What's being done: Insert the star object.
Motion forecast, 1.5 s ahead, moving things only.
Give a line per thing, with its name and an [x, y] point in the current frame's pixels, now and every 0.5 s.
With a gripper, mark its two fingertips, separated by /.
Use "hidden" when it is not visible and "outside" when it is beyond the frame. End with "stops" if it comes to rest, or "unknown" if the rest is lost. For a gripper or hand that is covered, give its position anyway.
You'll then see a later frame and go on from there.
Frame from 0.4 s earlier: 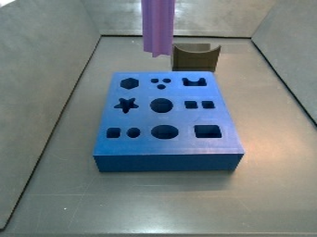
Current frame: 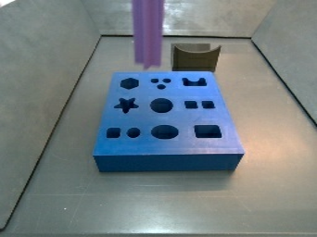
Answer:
purple star peg: [148, 23] [125, 59] [124, 64] [123, 67]
robot gripper: outside [105, 39]/[140, 36] [103, 46]/[138, 42] [103, 50]/[136, 45]

